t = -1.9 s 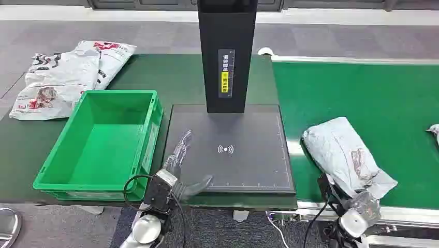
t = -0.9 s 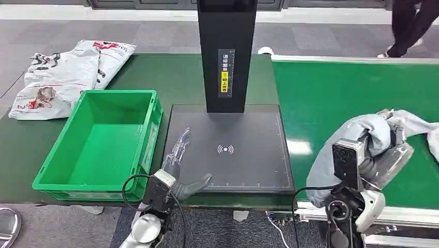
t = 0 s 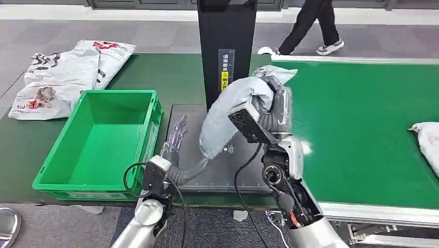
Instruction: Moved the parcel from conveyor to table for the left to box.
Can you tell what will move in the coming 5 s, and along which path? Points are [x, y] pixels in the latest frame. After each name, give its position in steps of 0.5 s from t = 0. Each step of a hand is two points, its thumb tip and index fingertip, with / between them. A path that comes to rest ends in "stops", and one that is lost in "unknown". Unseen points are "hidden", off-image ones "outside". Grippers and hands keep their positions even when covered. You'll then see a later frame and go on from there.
white plastic mailer parcel: [242, 110] [237, 116] [215, 121] [206, 122] [201, 127] [193, 132] [190, 134] [189, 135] [188, 134] [187, 131] [183, 125]
white mailer parcel with red print: [429, 146] [428, 149] [426, 151] [425, 153] [424, 156] [422, 159] [420, 161] [415, 163] [411, 165] [407, 166] [402, 165]
left robot hand: [208, 159]/[185, 116] [207, 158]/[185, 115] [207, 159]/[185, 116] [204, 161]/[181, 120] [205, 163]/[188, 122] [214, 162]/[210, 121] [221, 164]/[230, 127] [224, 168]/[238, 138] [226, 163]/[235, 147] [223, 159]/[230, 148] [220, 147]/[226, 135]
right robot hand: [261, 92]/[268, 78] [246, 88]/[250, 72] [232, 100]/[254, 64] [234, 109]/[269, 68] [268, 106]/[329, 68] [311, 104]/[393, 76] [331, 99]/[421, 76] [332, 92]/[421, 70] [331, 87]/[418, 67] [332, 93]/[421, 70] [338, 101]/[429, 79]

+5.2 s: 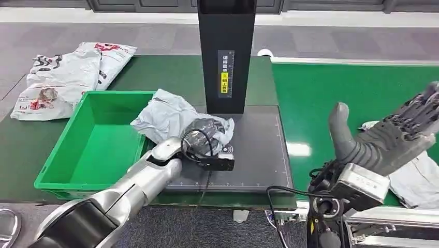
white plastic mailer parcel: [181, 122] [190, 104] [150, 90] [96, 99] [105, 121] [118, 132] [122, 135] stops
white mailer parcel with red print: [400, 165] [396, 164] [392, 164] [388, 164] [384, 163] [380, 163] [375, 162] [371, 162] [366, 162] [360, 161] [354, 160]
left robot hand: [219, 140]/[224, 127] [193, 100]/[192, 79] [134, 73]/[129, 50] [78, 70]/[66, 47] [88, 85]/[74, 56] [122, 100]/[106, 65] [163, 113]/[144, 71] [197, 125]/[183, 74] [204, 128]/[188, 77] [203, 131]/[188, 81] [204, 134]/[188, 85]
right robot hand: [342, 104]/[434, 84] [345, 110]/[436, 92] [345, 110]/[435, 93] [342, 111]/[432, 94] [342, 110]/[431, 94] [338, 110]/[425, 93] [332, 111]/[414, 92] [328, 114]/[404, 96] [334, 135]/[403, 122] [341, 157]/[401, 151] [345, 175]/[397, 175]

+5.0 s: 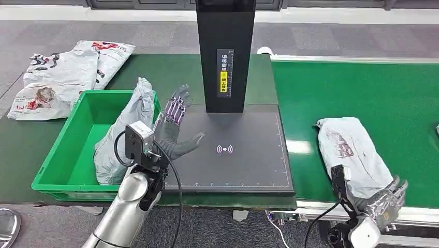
white mailer parcel with red print: [354, 160] [349, 160] [342, 159] [336, 157] [329, 153] [321, 121] [296, 86] [259, 84] [238, 103] [225, 121] [223, 130]
white mailer parcel with red print and round logo: [438, 130] [436, 132] [435, 135] [433, 139] [431, 141] [430, 145] [428, 148] [427, 151] [425, 154] [424, 158] [421, 160]
left robot hand: [204, 134]/[188, 86] [204, 135]/[188, 87] [202, 138]/[186, 88] [201, 140]/[184, 89] [197, 139]/[181, 88] [196, 141]/[178, 90] [197, 134]/[179, 83] [198, 125]/[180, 74] [197, 121]/[180, 70] [195, 120]/[177, 70] [193, 121]/[174, 72]
right robot hand: [346, 177]/[397, 177] [351, 191]/[389, 185] [348, 192]/[374, 185] [343, 190]/[359, 185] [340, 184]/[353, 179] [347, 147]/[363, 135] [319, 116]/[334, 104] [255, 113]/[266, 98] [215, 125]/[223, 108] [206, 128]/[213, 106] [213, 124]/[234, 92]

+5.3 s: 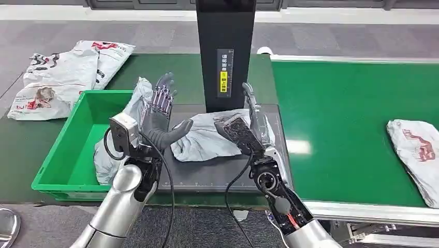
white mailer parcel with red print: [222, 135] [223, 134] [224, 134] [224, 134] [224, 134] [223, 134] [223, 134] [222, 134] [218, 137] [218, 134] [187, 99]
white mailer parcel with red print and round logo: [420, 162] [416, 162] [412, 162] [408, 163] [404, 163] [401, 163] [397, 163] [393, 163] [390, 163] [386, 163] [380, 162]
left robot hand: [191, 121]/[171, 73] [214, 145]/[201, 100] [227, 158]/[218, 115] [228, 160]/[220, 118] [228, 160]/[221, 118] [229, 158]/[221, 120] [230, 155]/[222, 122] [230, 152]/[222, 125] [221, 152]/[211, 138] [215, 148]/[209, 130] [179, 119]/[169, 102]
right robot hand: [217, 123]/[246, 84] [282, 109]/[332, 78] [314, 107]/[373, 77] [318, 108]/[378, 77] [319, 109]/[378, 77] [319, 105]/[378, 72] [320, 100]/[377, 66] [320, 96]/[377, 60] [319, 95]/[375, 60] [322, 95]/[377, 61] [330, 107]/[388, 75]

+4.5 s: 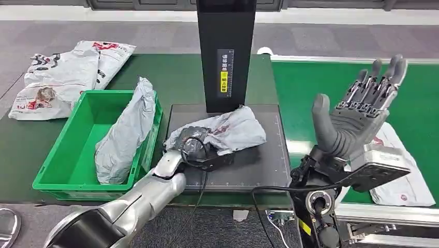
white mailer parcel with red print: [218, 134] [187, 99] [156, 63] [128, 72] [117, 90] [119, 102] [122, 119] [106, 132] stops
white mailer parcel with red print and round logo: [386, 163] [380, 162] [374, 161] [369, 161] [364, 161] [359, 160] [354, 160] [348, 160] [343, 160] [338, 159] [333, 159]
left robot hand: [215, 148]/[209, 130] [179, 119]/[169, 102] [143, 91]/[130, 75] [117, 100]/[105, 84] [110, 116]/[98, 101] [114, 122]/[100, 101] [119, 129]/[102, 97] [126, 135]/[104, 99] [128, 134]/[105, 99] [162, 120]/[126, 73] [188, 123]/[151, 70]
right robot hand: [322, 95]/[377, 61] [330, 107]/[388, 75] [338, 119]/[399, 90] [340, 125]/[401, 96] [339, 125]/[399, 96] [339, 125]/[400, 95] [340, 125]/[401, 94] [338, 124]/[400, 92] [339, 124]/[401, 92] [331, 121]/[390, 95] [332, 133]/[387, 116]

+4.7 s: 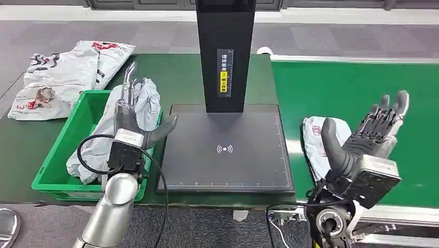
white mailer parcel with red print and round logo: [335, 159] [331, 159] [326, 158] [321, 158] [316, 158] [312, 158] [309, 159] [307, 159] [309, 150] [313, 118] [276, 120]
left robot hand: [176, 115]/[134, 63] [197, 128]/[163, 74] [217, 141]/[191, 85] [216, 147]/[191, 92] [216, 147]/[191, 93] [213, 147]/[188, 93] [209, 146]/[183, 92] [208, 145]/[181, 91] [208, 144]/[181, 90] [209, 141]/[180, 86] [208, 133]/[177, 81]
right robot hand: [329, 119]/[385, 96] [334, 143]/[387, 129] [340, 166]/[389, 162] [331, 179]/[375, 175] [325, 183]/[362, 179] [323, 183]/[342, 179] [321, 180]/[334, 178] [318, 174]/[331, 170] [326, 156]/[336, 150] [351, 108]/[351, 100] [313, 91]/[313, 82]

